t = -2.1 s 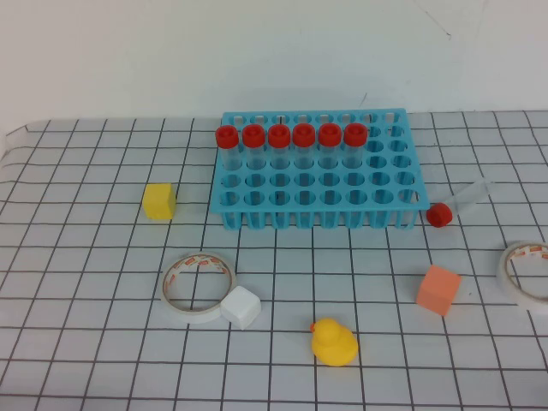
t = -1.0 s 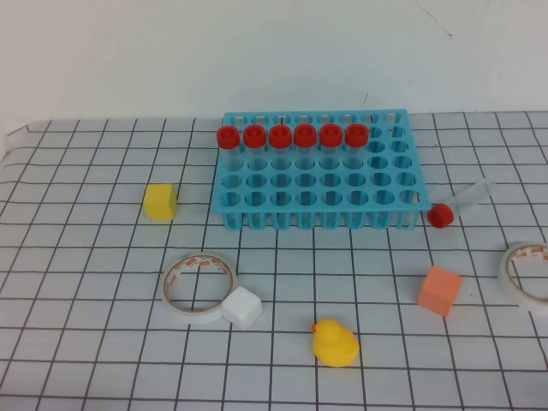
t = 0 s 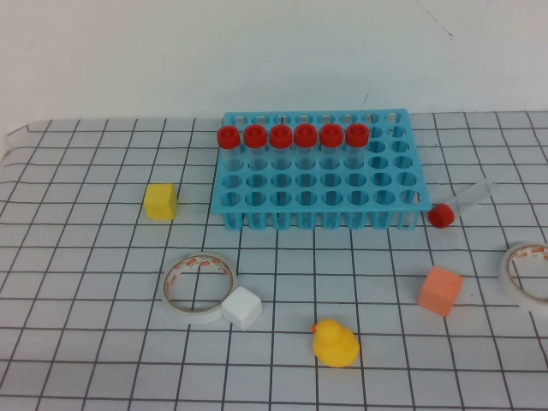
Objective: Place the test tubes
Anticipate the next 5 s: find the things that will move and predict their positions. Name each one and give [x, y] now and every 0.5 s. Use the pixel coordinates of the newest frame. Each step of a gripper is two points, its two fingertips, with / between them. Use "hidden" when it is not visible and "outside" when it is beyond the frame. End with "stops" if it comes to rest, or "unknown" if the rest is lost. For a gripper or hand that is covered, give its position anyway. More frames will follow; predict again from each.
clear test tube with red cap: [462, 203] [462, 203] [462, 203] [462, 203] [462, 203] [462, 203] [462, 200] [478, 186] [437, 129] [348, 47] [125, 186]
right gripper: outside outside outside outside [511, 202]/[515, 171] [477, 212]/[479, 180] [462, 212]/[462, 188] [480, 196]/[479, 178] [433, 136]/[432, 118] [333, 51]/[333, 33] [111, 204]/[124, 163]

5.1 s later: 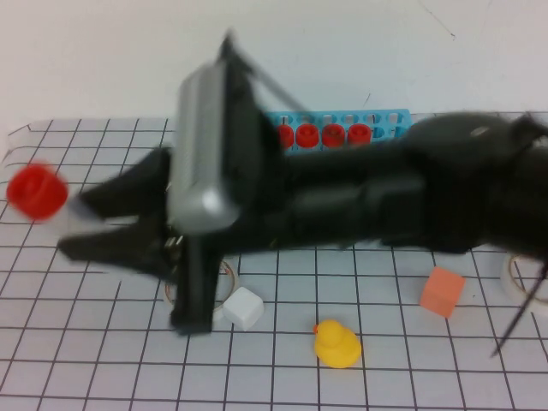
clear test tube with red cap: [74, 224] [55, 280] [36, 329] [33, 328] [24, 314] [37, 263] [114, 160] [178, 79] [185, 77] [217, 95] [320, 131]
left gripper: outside outside [2, 301]/[26, 312] [0, 300]/[24, 310] outside outside [85, 102]/[127, 130] [159, 21]/[191, 46] [167, 29]/[201, 44] [201, 55]/[237, 61] [306, 91]/[343, 98]
right gripper: [60, 247]/[77, 200] [34, 298]/[51, 249] [9, 356]/[15, 298] [5, 355]/[13, 297] [51, 338]/[57, 265] [219, 298]/[221, 221] [402, 265]/[402, 201] outside outside outside outside

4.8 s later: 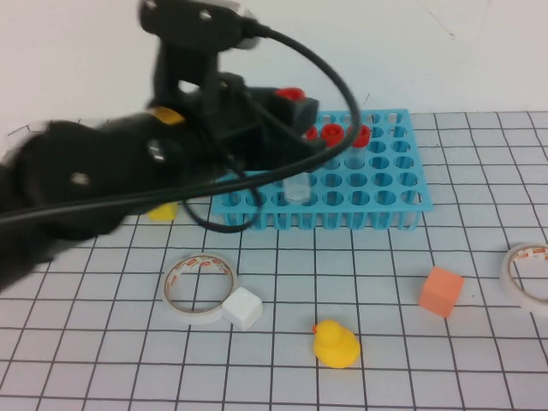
clear test tube with red cap: [294, 145] [359, 111] [374, 110] [377, 116] [380, 121] [390, 127] [383, 137] [383, 144] [383, 152] stops
left gripper: [277, 96]/[314, 106] [349, 84]/[386, 86] [365, 88]/[400, 88] [367, 96]/[399, 95] [369, 101]/[401, 100] [379, 108]/[411, 108] [372, 120]/[403, 121] [372, 123]/[405, 124] outside outside [0, 214]/[45, 204]

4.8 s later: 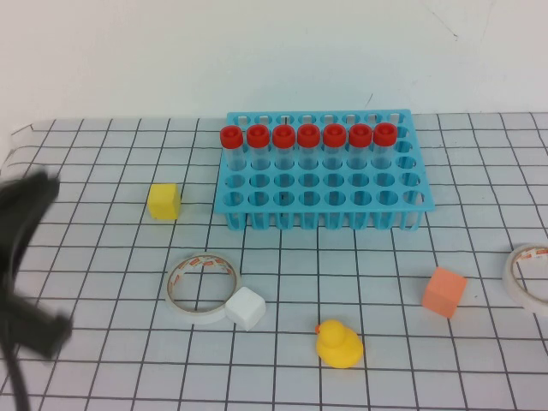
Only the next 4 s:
left gripper: [0, 190]/[53, 179] [0, 250]/[34, 241] [0, 298]/[19, 290] outside outside outside outside outside outside

